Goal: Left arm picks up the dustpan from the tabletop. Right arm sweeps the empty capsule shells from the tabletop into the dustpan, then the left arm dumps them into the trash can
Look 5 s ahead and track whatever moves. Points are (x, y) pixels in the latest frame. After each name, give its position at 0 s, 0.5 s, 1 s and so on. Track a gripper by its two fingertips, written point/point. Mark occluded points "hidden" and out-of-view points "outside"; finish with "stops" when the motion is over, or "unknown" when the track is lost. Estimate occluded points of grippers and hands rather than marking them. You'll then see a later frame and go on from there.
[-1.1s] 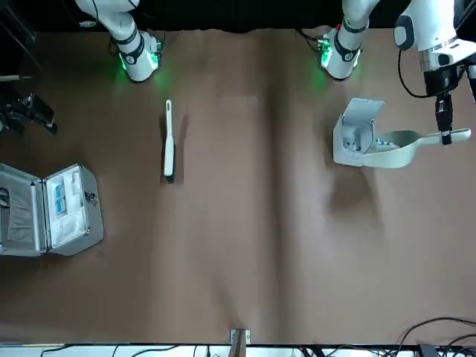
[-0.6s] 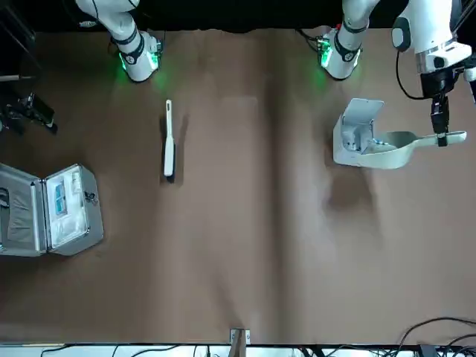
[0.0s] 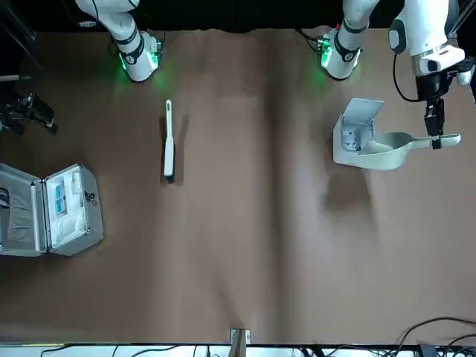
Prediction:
pale green dustpan: (394, 150) (392, 150) (391, 150) (392, 150) (391, 148) (388, 145) (385, 142) (383, 143) (379, 146) (390, 156) (392, 170)
right gripper: (437, 149)/(437, 139) (435, 149)/(434, 140) (432, 150)/(432, 140) (434, 150)/(433, 140) (432, 149)/(432, 139) (430, 148)/(429, 138) (427, 147)/(427, 137) (425, 152)/(426, 142) (424, 164)/(426, 154) (435, 185)/(439, 176) (435, 203)/(440, 194)

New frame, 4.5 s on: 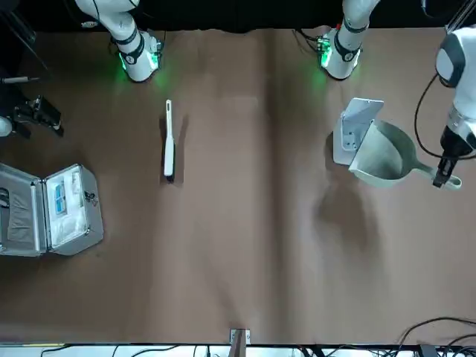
pale green dustpan: (391, 156) (392, 171) (390, 193) (384, 209) (381, 216) (381, 219) stops
left gripper: (61, 136)/(64, 130) (61, 136)/(64, 130) (61, 137)/(64, 131) (61, 136)/(64, 130) (60, 137)/(63, 132) (60, 137)/(63, 131) (55, 134)/(58, 128) (47, 126)/(50, 120) (44, 125)/(47, 119) (41, 125)/(44, 119) (39, 124)/(42, 118)
right gripper: (436, 187)/(440, 178) (435, 204)/(440, 195) (432, 219)/(436, 210) (424, 225)/(427, 216) (420, 226)/(421, 217) (418, 228)/(419, 217) (422, 234)/(419, 212) (440, 238)/(440, 206) (444, 217)/(446, 209) (423, 198)/(419, 188) (397, 187)/(394, 172)

